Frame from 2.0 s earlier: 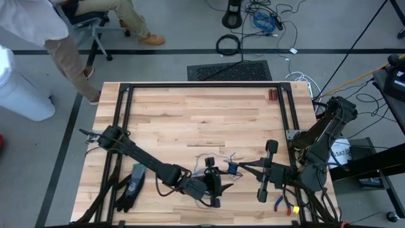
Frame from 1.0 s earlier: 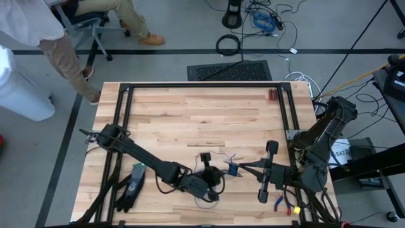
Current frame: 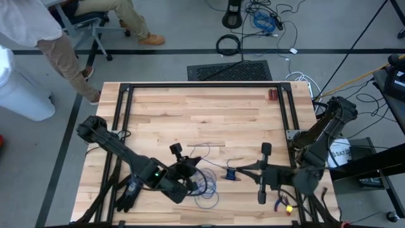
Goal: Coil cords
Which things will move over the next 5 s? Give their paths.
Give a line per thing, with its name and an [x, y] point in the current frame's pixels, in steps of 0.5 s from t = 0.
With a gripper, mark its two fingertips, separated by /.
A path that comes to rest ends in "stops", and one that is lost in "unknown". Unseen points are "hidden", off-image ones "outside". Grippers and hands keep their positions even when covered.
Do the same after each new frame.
spool of blue wire: [231, 174] [227, 170] [224, 166] [217, 159] [210, 151] [211, 153] [218, 158] [231, 167] [237, 174] stops
loose blue wire strand: [204, 154] [197, 157] [194, 160] [197, 162] [201, 163] [204, 164] [214, 168] [237, 180] [240, 187] [247, 196] [251, 200]
robot's left gripper: [201, 157]/[201, 157] [195, 163]/[195, 163] [196, 169]/[196, 169] [200, 170]/[200, 170] [214, 172]/[214, 172] [223, 169]/[223, 169] [223, 170]/[224, 175] [224, 183]/[224, 188] [222, 188]/[221, 193] [222, 188]/[222, 193] [235, 195]/[234, 202]
robot's right gripper: [236, 169]/[236, 169] [231, 164]/[231, 164] [229, 162]/[229, 162] [222, 154]/[222, 154] [216, 148]/[216, 148] [216, 151]/[216, 151] [224, 154]/[224, 154] [239, 164]/[239, 164] [243, 169]/[243, 169] stops

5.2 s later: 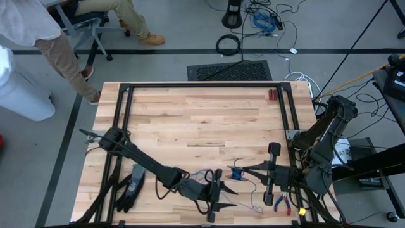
spool of blue wire: [236, 173] [229, 169] [222, 166] [215, 162] [215, 163] [216, 163] [216, 163] [218, 166] [222, 172] [225, 175] [228, 179]
loose blue wire strand: [250, 202] [246, 199] [242, 197] [238, 194] [238, 194] [238, 194] [238, 194] [237, 195] [232, 192] [219, 184] [206, 175]
robot's left gripper: [238, 195]/[236, 206] [243, 196]/[241, 210] [243, 190]/[242, 204] [244, 193]/[242, 208] [244, 196]/[241, 211] [243, 199]/[242, 206] [243, 200]/[242, 206] [243, 201]/[243, 202] [234, 186]/[234, 186] [220, 176]/[220, 176] [208, 172]/[208, 172]
robot's right gripper: [243, 169]/[243, 169] [242, 167]/[242, 167] [227, 157]/[227, 157] [221, 158]/[221, 158] [221, 158]/[221, 158] [221, 159]/[221, 159] [221, 159]/[221, 159] [221, 159]/[221, 159] [231, 167]/[231, 167] [235, 172]/[235, 172] [234, 173]/[234, 173]

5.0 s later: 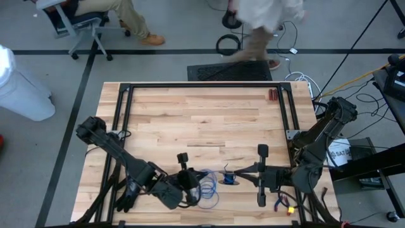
spool of blue wire: [228, 179] [227, 173] [220, 167] [209, 159] [205, 162] [204, 162] [206, 163] [217, 170] [226, 176] [232, 180] [235, 179]
loose blue wire strand: [206, 175] [202, 177] [198, 176] [199, 175] [205, 176] [211, 176] [215, 178] [227, 185] [237, 190] [242, 190] [243, 190]
robot's left gripper: [208, 172]/[208, 172] [203, 175]/[203, 175] [201, 173]/[201, 173] [204, 174]/[204, 174] [213, 174]/[213, 174] [218, 172]/[218, 173] [218, 172]/[218, 173] [217, 173]/[218, 178] [222, 192]/[222, 198] [233, 192]/[233, 197] [233, 191]/[233, 202]
robot's right gripper: [234, 173]/[234, 173] [232, 168]/[232, 168] [225, 163]/[225, 163] [215, 155]/[215, 155] [210, 158]/[210, 158] [210, 158]/[210, 158] [209, 158]/[209, 158] [217, 162]/[217, 162] [233, 173]/[233, 173] [238, 175]/[238, 175] [242, 173]/[242, 173]

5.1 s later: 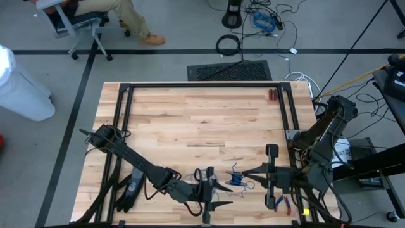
loose blue wire strand: [243, 190] [243, 190] [243, 190] [243, 190] [243, 190] [243, 190] [244, 189] [238, 184] [226, 176] [231, 168] [227, 173]
robot's left gripper: [233, 191]/[233, 202] [237, 188]/[237, 198] [241, 187]/[242, 197] [242, 190]/[242, 200] [242, 188]/[243, 198] [242, 187]/[243, 196] [242, 191]/[242, 192] [236, 185]/[236, 185] [219, 171]/[219, 171] [227, 169]/[227, 169] [225, 170]/[225, 170]

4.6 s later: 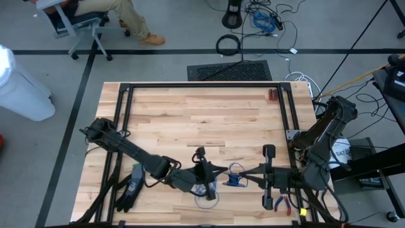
spool of blue wire: [234, 180] [237, 189] [241, 192] [239, 186] [233, 182] [222, 174] [212, 165] [213, 165] [218, 168] [229, 175] [236, 180]
loose blue wire strand: [234, 167] [226, 174] [221, 177] [212, 181] [206, 179] [203, 180] [205, 180] [216, 177] [224, 176] [229, 180] [231, 184]
robot's left gripper: [228, 168]/[228, 168] [222, 170]/[222, 170] [212, 173]/[212, 173] [198, 187]/[198, 188] [190, 185]/[190, 185] [193, 187]/[193, 187] [209, 187]/[209, 187] [226, 179]/[226, 179] [226, 179]/[226, 179] [225, 186]/[225, 191] [226, 189]/[225, 195]
robot's right gripper: [240, 174]/[240, 174] [241, 182]/[241, 182] [247, 186]/[247, 186] [244, 177]/[244, 177] [239, 175]/[239, 175] [225, 166]/[225, 166] [219, 160]/[219, 160] [219, 158]/[219, 158] [223, 161]/[223, 161] [236, 170]/[236, 170] [242, 175]/[242, 175]

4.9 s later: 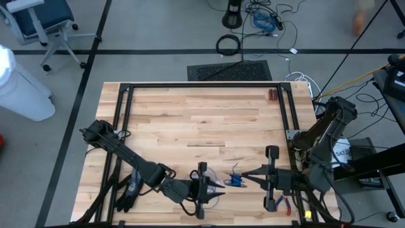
spool of blue wire: [236, 181] [236, 180] [236, 180] [237, 182] [239, 185] [240, 187] [240, 187] [239, 187] [234, 183] [227, 178] [218, 173]
loose blue wire strand: [232, 184] [231, 183] [231, 183] [231, 185] [231, 187] [231, 188] [230, 188] [226, 186] [215, 183] [210, 181] [210, 181]
robot's left gripper: [225, 188]/[225, 194] [228, 182]/[228, 193] [228, 185]/[228, 196] [227, 190]/[227, 202] [230, 182]/[232, 193] [233, 178]/[235, 189] [234, 185]/[235, 189] [223, 182]/[223, 182] [201, 182]/[201, 182] [199, 189]/[199, 190] [206, 186]/[206, 186]
robot's right gripper: [241, 174]/[241, 174] [242, 174]/[242, 174] [242, 174]/[242, 174] [243, 176]/[243, 176] [246, 181]/[246, 181] [246, 181]/[246, 181] [246, 181]/[246, 181] [245, 181]/[245, 181] [243, 179]/[243, 179] [231, 173]/[231, 173] [223, 167]/[223, 167]

